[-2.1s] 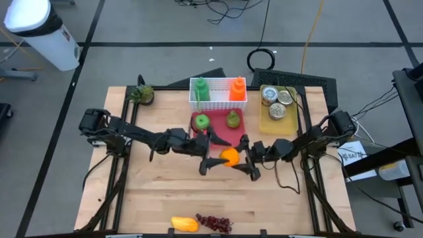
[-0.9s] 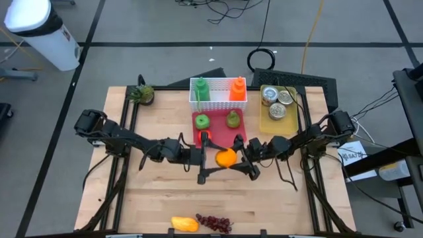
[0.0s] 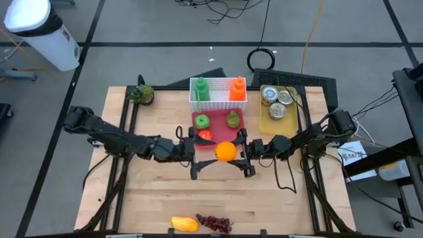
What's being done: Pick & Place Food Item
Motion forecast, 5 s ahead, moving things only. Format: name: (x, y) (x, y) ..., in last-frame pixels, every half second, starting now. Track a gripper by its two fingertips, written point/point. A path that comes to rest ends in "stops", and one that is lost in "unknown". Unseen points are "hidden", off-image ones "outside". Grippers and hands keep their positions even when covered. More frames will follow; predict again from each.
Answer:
orange: (225, 151) (226, 152) (226, 153) (224, 153) (221, 154) (219, 154) (220, 155) (218, 151) (215, 145) (214, 138) (216, 129)
robot's left gripper: (216, 143)/(218, 159) (221, 144)/(222, 160) (222, 145)/(223, 157) (224, 146)/(224, 161) (223, 143)/(224, 163) (223, 145)/(223, 164) (220, 146)/(220, 165) (220, 148)/(219, 166) (218, 149)/(218, 163) (212, 122)/(216, 133) (218, 115)/(223, 124)
robot's right gripper: (226, 158)/(224, 144) (225, 158)/(223, 144) (225, 158)/(223, 144) (224, 159)/(223, 144) (218, 160)/(217, 146) (215, 161)/(215, 146) (216, 161)/(216, 146) (217, 163)/(217, 148) (218, 167)/(218, 147) (243, 162)/(241, 144) (255, 158)/(252, 141)

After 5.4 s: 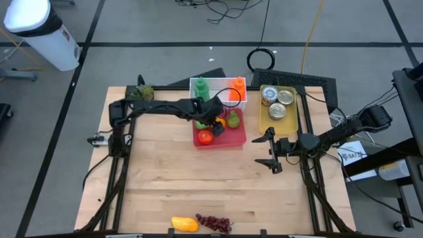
yellow mango: (185, 224) (185, 224) (185, 224) (185, 224) (185, 224) (185, 224) (185, 223) (185, 222) (195, 194) (212, 147) (224, 132)
robot's left gripper: (215, 117)/(220, 125) (212, 117)/(219, 125) (212, 116)/(219, 126) (213, 113)/(219, 123) (203, 125)/(208, 137) (192, 185)/(193, 202) (188, 218)/(187, 233) (187, 213)/(187, 227) (195, 197)/(195, 208) (215, 144)/(216, 155) (230, 126)/(232, 137)

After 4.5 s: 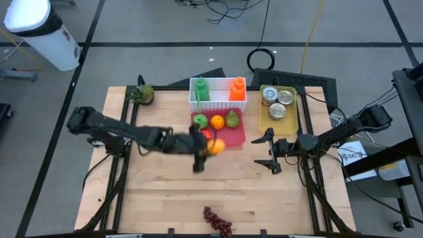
yellow mango: (212, 147) (224, 132) (225, 135) stops
bunch of purple grapes: (218, 222) (218, 222) (218, 222) (218, 222) (218, 222) (218, 222) (218, 222) (218, 222) (217, 219) (223, 197) (228, 176)
robot's left gripper: (215, 144)/(216, 155) (230, 126)/(232, 137) (225, 130)/(227, 140) (224, 130)/(227, 141) (224, 128)/(228, 141) (197, 132)/(201, 145) (193, 153)/(190, 170) (188, 153)/(184, 170) stops
robot's right gripper: (253, 159)/(251, 142) (253, 159)/(251, 142) (253, 160)/(251, 142) (253, 160)/(250, 142) (253, 159)/(250, 143) (254, 158)/(250, 143) (243, 208)/(235, 187) (220, 228)/(220, 209) (218, 224)/(219, 211) (218, 219)/(218, 216) (222, 195)/(222, 195)

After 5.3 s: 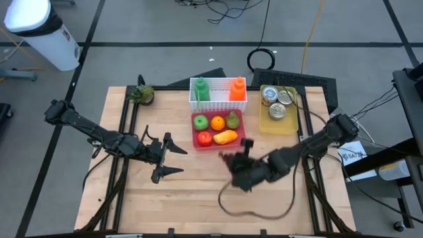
bunch of purple grapes: (231, 163) (233, 152) (234, 140) (232, 136) (229, 134) stops
robot's left gripper: (188, 153)/(184, 170) (188, 153)/(184, 170) (188, 153)/(184, 170) (188, 153)/(184, 170) (188, 153)/(184, 170) (187, 155)/(184, 171) (177, 141)/(174, 154) (169, 140)/(166, 154) (167, 141)/(162, 155) stops
robot's right gripper: (229, 157)/(229, 157) (230, 119)/(230, 119) (229, 135)/(229, 135) (224, 133)/(226, 128) (224, 143)/(229, 131) (253, 170)/(252, 156) (262, 163)/(258, 153) (269, 162)/(264, 151) (267, 155)/(265, 144) stops

